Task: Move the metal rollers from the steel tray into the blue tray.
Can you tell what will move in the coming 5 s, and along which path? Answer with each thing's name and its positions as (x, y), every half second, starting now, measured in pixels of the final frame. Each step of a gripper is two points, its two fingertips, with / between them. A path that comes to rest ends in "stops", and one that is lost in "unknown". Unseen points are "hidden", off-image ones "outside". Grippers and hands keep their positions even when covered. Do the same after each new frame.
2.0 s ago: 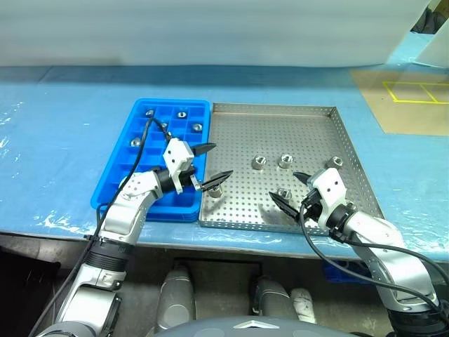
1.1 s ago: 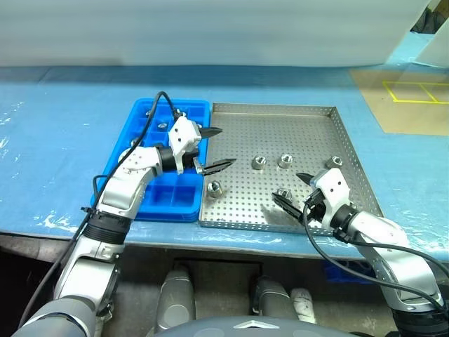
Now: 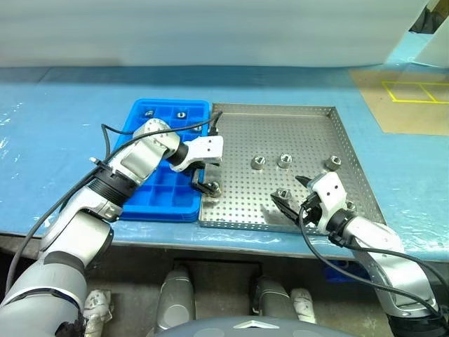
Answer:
metal roller: (214, 189) (214, 189) (214, 188) (213, 186) (224, 178) (231, 163) (209, 153) (163, 150) (141, 166) (149, 164) (135, 171)
metal roller: (258, 163) (258, 163) (257, 163) (256, 162) (255, 162) (257, 163) (260, 164) hidden hidden hidden (267, 165)
metal roller: (283, 196) (282, 196) (282, 196) (280, 195) (280, 195) (281, 196) (282, 199) (297, 205) (302, 206) (303, 207) (289, 201)
metal roller: (285, 161) (284, 161) (284, 161) (282, 160) (282, 160) (283, 161) (286, 162) hidden hidden (311, 168) (294, 165)
metal roller: (333, 163) (332, 162) (331, 162) (329, 161) (329, 161) (331, 162) (335, 164) (354, 174) (360, 177) (362, 179) (344, 168)
left gripper: (219, 165)/(215, 192) (219, 171)/(214, 196) (219, 176)/(214, 198) (216, 180)/(213, 194) (229, 171)/(227, 184) (235, 154)/(238, 167) (208, 145)/(217, 154) (158, 144)/(172, 147) (135, 161)/(149, 161) (138, 152)/(167, 156) (229, 121)/(250, 138)
right gripper: (295, 177)/(270, 194) (293, 179)/(269, 196) (292, 180)/(268, 197) (292, 180)/(268, 197) (291, 181)/(267, 197) (285, 171)/(261, 189) (271, 144)/(250, 168) (244, 143)/(229, 171) (242, 146)/(227, 173) (243, 148)/(228, 175) (281, 147)/(258, 166)

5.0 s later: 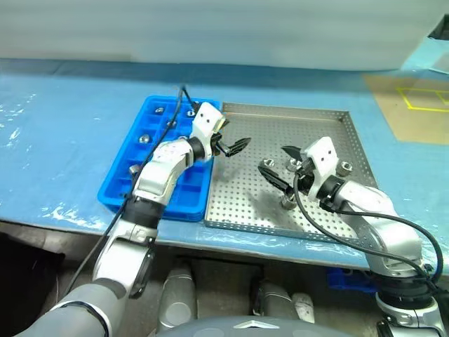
metal roller: (135, 171) (127, 174) (125, 176) (125, 176) (125, 176) (123, 176) (132, 172) hidden hidden hidden (142, 167)
metal roller: (267, 165) (260, 164) (257, 163) (257, 163) (257, 162) (252, 130) (193, 128) hidden hidden (175, 145) (167, 152)
metal roller: (289, 201) (283, 199) (280, 198) (280, 198) (280, 198) (279, 198) (286, 201) (303, 206) (308, 209) (306, 209) (295, 204)
metal roller: (294, 165) (287, 162) (284, 161) (284, 161) (284, 161) (283, 161) hidden (309, 168) (316, 171) (314, 171) hidden
metal roller: (344, 168) hidden (331, 164) (331, 164) (331, 164) hidden (341, 168) (361, 178) (368, 183) (366, 180) (353, 173)
left gripper: (229, 121)/(250, 138) (251, 136)/(265, 157) (257, 142)/(268, 164) (257, 148)/(264, 167) (257, 154)/(260, 168) (248, 124)/(258, 134) (187, 125)/(199, 133) (154, 145)/(167, 150) (159, 138)/(173, 142) (169, 142)/(183, 147) (230, 124)/(255, 140)
right gripper: (281, 147)/(258, 166) (302, 160)/(274, 176) (305, 166)/(276, 179) (306, 166)/(277, 179) (307, 167)/(278, 179) (295, 160)/(267, 174) (268, 151)/(246, 169) (253, 148)/(234, 168) (252, 152)/(234, 172) (254, 153)/(236, 173) (281, 159)/(258, 176)

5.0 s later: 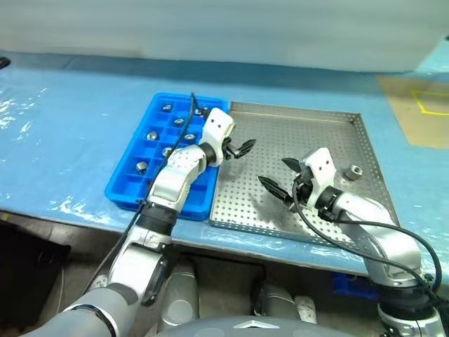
metal roller: (142, 167) (123, 176) (122, 177) (121, 178) (119, 179) (133, 171) (148, 165) (148, 166) hidden (129, 172) (126, 175)
metal roller: (167, 152) (147, 159) (146, 159) (147, 159) (143, 161) (159, 154) (171, 150) (176, 150) (185, 147) (152, 154) (149, 156)
metal roller: (295, 204) (280, 197) (280, 199) (279, 200) (260, 163) (199, 144) (154, 180) (153, 181) hidden (142, 191) (139, 194)
metal roller: hidden (283, 161) (282, 160) (281, 160) (279, 160) hidden (307, 169) (311, 170) (317, 171) (284, 159) (282, 159)
metal roller: (353, 173) (331, 162) (330, 162) (328, 161) (326, 160) (342, 168) (359, 177) (363, 179) (368, 181) (331, 161) (330, 160)
left gripper: (230, 124)/(255, 140) (286, 147)/(296, 171) (286, 171)/(292, 193) (282, 191)/(286, 211) (262, 155)/(272, 170) (193, 139)/(209, 146) (148, 175)/(165, 180) (153, 171)/(173, 176) (195, 151)/(223, 163) (260, 133)/(281, 150) (267, 139)/(283, 157)
right gripper: (281, 159)/(258, 176) (314, 176)/(286, 190) (317, 182)/(288, 194) (316, 183)/(288, 196) (301, 171)/(274, 185) (263, 156)/(245, 176) (246, 161)/(231, 185) (250, 161)/(234, 182) (274, 156)/(254, 173) (320, 167)/(291, 179) (325, 170)/(294, 181)

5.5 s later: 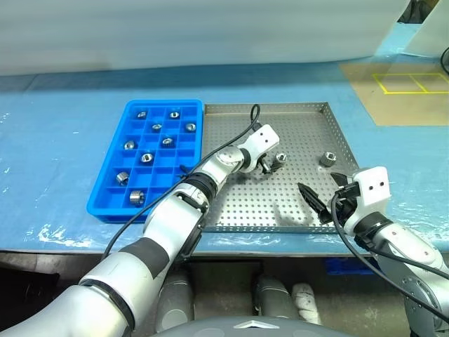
metal roller: (123, 178) (122, 178) (118, 180) (118, 180) (124, 176) (129, 173) (133, 170) (152, 161) (170, 154) (180, 150) (181, 150)
metal roller: (147, 158) (145, 159) (142, 160) (142, 160) (148, 156) (153, 154) (158, 152) (176, 147) (193, 142) (203, 140) (204, 140)
metal roller: (137, 197) (137, 197) (133, 199) (133, 199) hidden hidden hidden (169, 178) (178, 174) (187, 170) (188, 170)
metal roller: (280, 159) (280, 159) (276, 158) (276, 159) (282, 159) (287, 157) (275, 149) (225, 145) (197, 159) (206, 160) (212, 154)
metal roller: (328, 159) (328, 159) (323, 157) (323, 157) (330, 160) (335, 162) (341, 165) (363, 178) (382, 190) (391, 197) (394, 199)
left gripper: (274, 145)/(285, 164) (274, 145)/(283, 165) (276, 146)/(284, 167) (258, 138)/(275, 158) (240, 141)/(258, 162) (226, 147)/(245, 169) (209, 157)/(228, 178) (192, 171)/(214, 190) (184, 179)/(208, 199) (184, 177)/(208, 197) (189, 174)/(210, 194)
right gripper: (330, 173)/(298, 183) (322, 180)/(290, 187) (335, 187)/(300, 194) (325, 162)/(298, 169) (311, 151)/(290, 160) (300, 150)/(284, 160) (277, 143)/(261, 151) (229, 138)/(214, 151) (202, 152)/(189, 166) (210, 153)/(198, 166) (215, 147)/(203, 161)

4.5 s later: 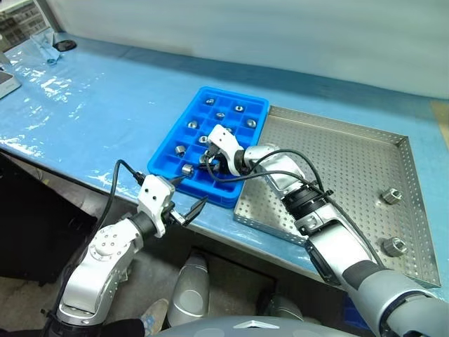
metal roller: (180, 150) (181, 150) (174, 152) (139, 164) (122, 172) (122, 172) (124, 171) (126, 170) (127, 169) (124, 170) (145, 162)
metal roller: (203, 140) (204, 140) (197, 141) (163, 148) (146, 154) (146, 154) (148, 153) (149, 152) (150, 152) (148, 152) (169, 147)
metal roller: (187, 170) (188, 170) (188, 169) hidden (136, 190) (136, 191) (137, 189) (138, 189) (140, 188) hidden hidden
metal roller: (206, 160) (212, 154) (208, 163) (176, 167) (163, 171) (161, 170) (163, 169) (164, 169) (163, 168) hidden (182, 165)
metal roller: (391, 197) (394, 199) (392, 197) hidden (323, 157) (324, 157) (325, 158) (326, 159) (318, 153) (286, 127) (254, 125)
left gripper: (184, 177)/(208, 197) (189, 174)/(210, 194) (203, 162)/(223, 185) (243, 146)/(261, 169) (259, 144)/(275, 170) (256, 145)/(272, 171) (249, 148)/(265, 173) (247, 147)/(264, 172) (240, 145)/(258, 170) (221, 143)/(241, 164) (201, 157)/(223, 179)
right gripper: (210, 153)/(198, 166) (215, 147)/(203, 161) (244, 136)/(228, 153) (351, 129)/(330, 141) (361, 140)/(338, 149) (344, 139)/(322, 147) (334, 146)/(312, 151) (333, 149)/(314, 156) (323, 147)/(307, 155) (292, 122)/(273, 127) (260, 120)/(243, 127)

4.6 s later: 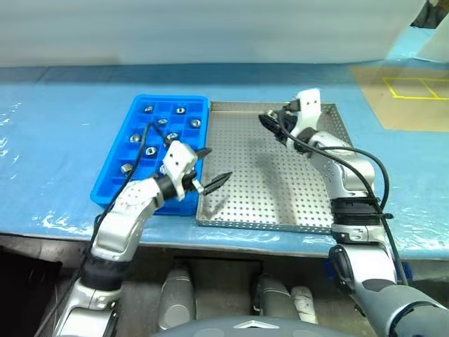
metal roller: (126, 168) (150, 160) (173, 151) (180, 149) (182, 149) (177, 151) (148, 159) (132, 167) (127, 170) stops
metal roller: (151, 151) (174, 146) (197, 140) (203, 139) (205, 139) (201, 140) (171, 145) (156, 151) (150, 153) stops
metal roller: hidden hidden (186, 171) (187, 170) (188, 170) (190, 169) hidden (145, 186) (140, 189) stops
metal roller: (165, 169) (186, 164) (208, 160) (213, 159) (215, 159) (211, 159) (184, 163) hidden (165, 170) stops
metal roller: (272, 117) (250, 127) (227, 138) (231, 143) (238, 147) (242, 150) hidden hidden hidden hidden hidden
left gripper: (212, 150)/(232, 172) (199, 159)/(221, 180) (186, 168)/(210, 189) (185, 168)/(209, 188) (189, 164)/(212, 185) (202, 158)/(224, 180) (252, 143)/(269, 168) (264, 147)/(279, 174) (270, 149)/(282, 178) stops
right gripper: (279, 112)/(259, 117) (255, 122)/(238, 130) (232, 131)/(218, 143) (234, 133)/(221, 148) (239, 135)/(227, 154) (260, 137)/(244, 158) (346, 155)/(319, 173) (370, 167)/(340, 184) (377, 173)/(347, 187) (367, 180)/(338, 195) (355, 187)/(328, 201)

